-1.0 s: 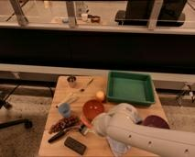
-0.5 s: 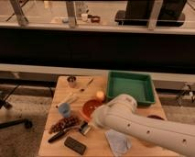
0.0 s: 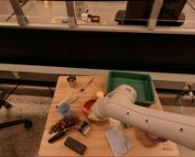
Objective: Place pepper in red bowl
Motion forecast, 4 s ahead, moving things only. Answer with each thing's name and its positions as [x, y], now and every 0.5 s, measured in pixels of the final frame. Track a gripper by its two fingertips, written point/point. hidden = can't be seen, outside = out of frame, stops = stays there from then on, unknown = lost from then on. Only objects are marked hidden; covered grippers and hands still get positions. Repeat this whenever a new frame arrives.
red chili pepper: [86, 111] [88, 104] [89, 100] [90, 99] [90, 101] [90, 104] stops
robot's right gripper: [91, 112]/[91, 110] [93, 105]/[93, 104] [94, 101]/[95, 100] [95, 101]/[96, 100] [95, 103]/[96, 102] [95, 105]/[95, 103] [94, 105]/[95, 104] [93, 109]/[95, 101] [92, 115]/[97, 95]

